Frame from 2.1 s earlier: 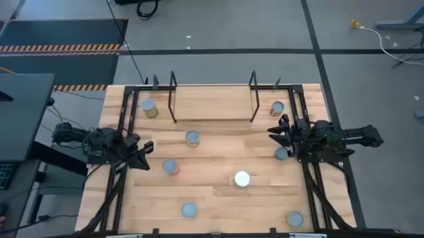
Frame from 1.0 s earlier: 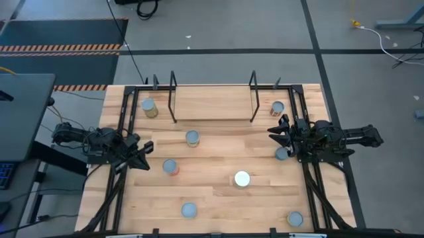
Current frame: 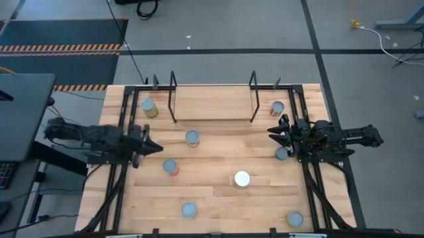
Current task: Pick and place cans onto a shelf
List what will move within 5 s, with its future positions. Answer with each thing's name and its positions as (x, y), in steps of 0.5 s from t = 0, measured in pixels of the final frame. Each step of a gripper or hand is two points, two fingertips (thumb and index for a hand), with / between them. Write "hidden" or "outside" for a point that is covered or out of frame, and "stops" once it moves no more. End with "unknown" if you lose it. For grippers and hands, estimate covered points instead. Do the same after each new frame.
red-labeled can: (171, 167) (171, 167) (171, 167) hidden hidden hidden (189, 89) stops
hand on the left: outside outside outside outside outside outside (161, 237)/(157, 227) (166, 227)/(164, 210) stops
robot's left gripper: (164, 149)/(164, 150) (156, 147)/(156, 160) (162, 159)/(160, 176) (173, 161)/(173, 179) (172, 162)/(173, 174) (186, 126)/(190, 138) (184, 83)/(188, 93) (186, 81)/(188, 91) (184, 81)/(185, 91) stops

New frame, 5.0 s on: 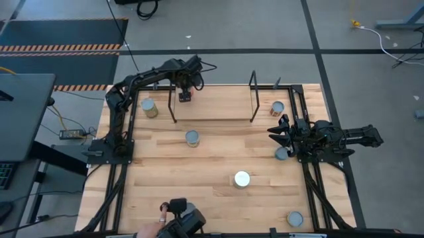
robot's left gripper: (185, 81)/(186, 94) (186, 76)/(188, 90) (185, 79)/(187, 93) (182, 79)/(184, 93) (186, 85)/(192, 97) (194, 121)/(198, 135) (191, 129)/(197, 142) (192, 128)/(201, 140) (189, 129)/(199, 139) (186, 133)/(195, 142) (191, 107)/(196, 119)

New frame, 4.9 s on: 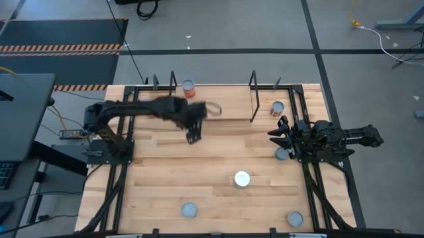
robot's left gripper: (190, 120)/(196, 130) (188, 100)/(188, 111) (187, 100)/(187, 111) (187, 96)/(187, 109) (185, 95)/(185, 109) (186, 95)/(187, 109) (185, 93)/(186, 108) (185, 94)/(187, 109) (185, 129)/(184, 145) (176, 167)/(175, 185) (180, 168)/(183, 181)
robot's right gripper: (269, 139)/(267, 133) (269, 139)/(267, 133) (269, 139)/(267, 133) (269, 139)/(267, 133) (269, 139)/(267, 133) (269, 139)/(267, 133) (269, 139)/(267, 133) (269, 139)/(267, 133) (269, 139)/(267, 133) (271, 137)/(269, 132) (285, 124)/(281, 120)

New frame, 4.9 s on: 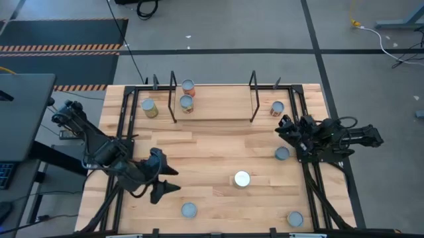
can with shiny silver lid: (242, 180) (242, 180) (242, 180) (242, 180) (242, 179) (241, 178) (230, 146) (220, 114) (209, 88) (204, 88) (204, 89)
robot's left gripper: (178, 173)/(181, 187) (179, 164)/(182, 174) (175, 159)/(177, 168) (177, 151)/(179, 159) (179, 144)/(182, 152) (180, 138)/(183, 145) (179, 132)/(183, 138) (152, 94)/(158, 99) (137, 75)/(145, 78) (135, 64)/(143, 66) (134, 67)/(145, 69)
robot's right gripper: (279, 133)/(275, 128) (282, 112)/(278, 109) (242, 169)/(242, 165) (248, 194)/(245, 186) (246, 192)/(237, 175) (247, 185)/(236, 171) (240, 176)/(232, 166) (223, 110)/(224, 99) (207, 86)/(215, 80) (203, 91)/(211, 85) (202, 92)/(211, 85)

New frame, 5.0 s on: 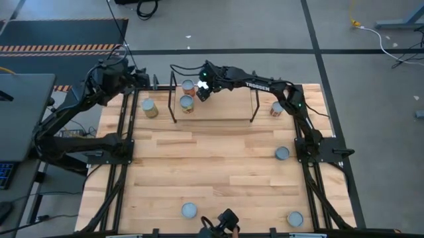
large green-labeled can: (150, 108) (150, 108) (150, 108) (150, 108) (150, 108) (151, 108) (150, 110) (155, 106) (158, 104) stops
hand on the right: (229, 237)/(236, 228) (238, 237)/(245, 233) (242, 237)/(249, 227) (245, 237)/(253, 222) (249, 237)/(258, 219) (251, 237)/(259, 223) outside outside outside outside outside
robot's left gripper: (134, 67)/(145, 69) (122, 81)/(134, 81) (134, 108)/(147, 106) (135, 102)/(147, 97) (140, 104)/(146, 100) (141, 106)/(141, 106) (135, 96)/(135, 96) (140, 103)/(142, 103) (143, 100)/(155, 101) (146, 98)/(158, 96) (152, 101)/(154, 101)
robot's right gripper: (202, 92)/(211, 85) (205, 80)/(216, 72) (205, 73)/(215, 64) (210, 78)/(218, 67) (214, 77)/(223, 66) (216, 78)/(224, 66) (214, 78)/(222, 65) (216, 104)/(223, 90) (220, 101)/(228, 88) (221, 78)/(231, 66) (227, 72)/(236, 61)

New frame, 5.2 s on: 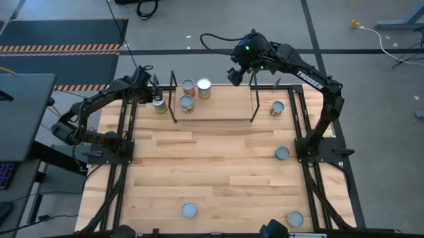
large green-labeled can: (160, 104) (156, 109) (158, 109) (164, 99) (167, 85) (170, 85) (173, 86) (176, 89) (183, 96) (193, 101) (206, 106)
robot's left gripper: (151, 101)/(151, 101) (149, 105)/(149, 105) (149, 106)/(149, 106) (149, 92)/(149, 92) (148, 79)/(148, 79) (157, 81)/(157, 81) (157, 81)/(157, 81) (158, 82)/(157, 83) (125, 66)/(118, 81) (135, 66)/(134, 77) (147, 66)/(148, 76)
robot's right gripper: (227, 73)/(236, 60) (228, 72)/(233, 53) (226, 78)/(231, 58) (192, 111)/(191, 88) (180, 108)/(181, 82) (179, 102)/(181, 77) (179, 101)/(181, 78) (179, 102)/(182, 78) (190, 108)/(190, 86) (201, 110)/(201, 94) (209, 114)/(210, 101)

